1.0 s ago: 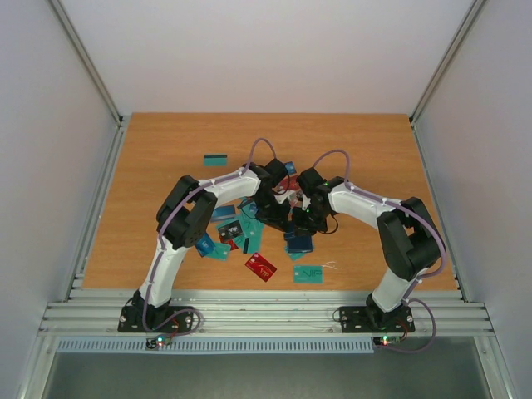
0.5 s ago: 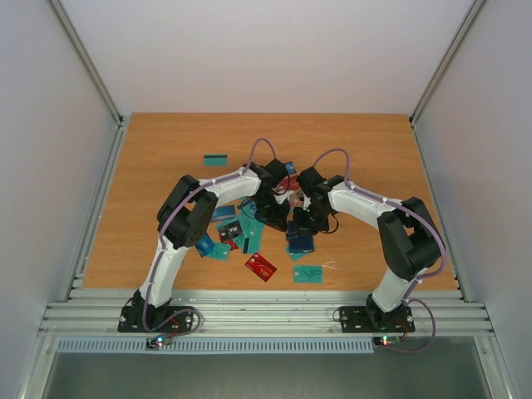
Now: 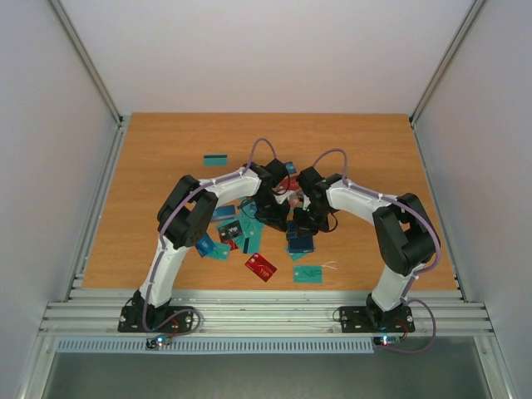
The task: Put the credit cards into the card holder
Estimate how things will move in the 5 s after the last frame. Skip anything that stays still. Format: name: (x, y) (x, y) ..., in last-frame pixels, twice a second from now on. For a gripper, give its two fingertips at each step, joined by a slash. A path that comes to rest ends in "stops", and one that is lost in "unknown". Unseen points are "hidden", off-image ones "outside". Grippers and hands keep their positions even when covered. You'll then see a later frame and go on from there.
robot's left gripper: (284, 231)/(286, 231) (286, 223)/(288, 224) (289, 226)/(291, 226) (284, 224)/(286, 224) (274, 223)/(277, 223) (261, 201)/(271, 203) (191, 162)/(222, 166) (159, 193)/(191, 195) (158, 200)/(188, 202) (159, 187)/(186, 187) (160, 180)/(188, 181)
robot's right gripper: (299, 235)/(300, 235) (299, 235)/(299, 235) (295, 233)/(300, 234) (292, 229)/(295, 229) (292, 234)/(292, 234) (283, 205)/(294, 206) (322, 149)/(353, 152) (346, 170)/(380, 170) (347, 199)/(377, 197) (345, 189)/(373, 188) (344, 184)/(372, 182)

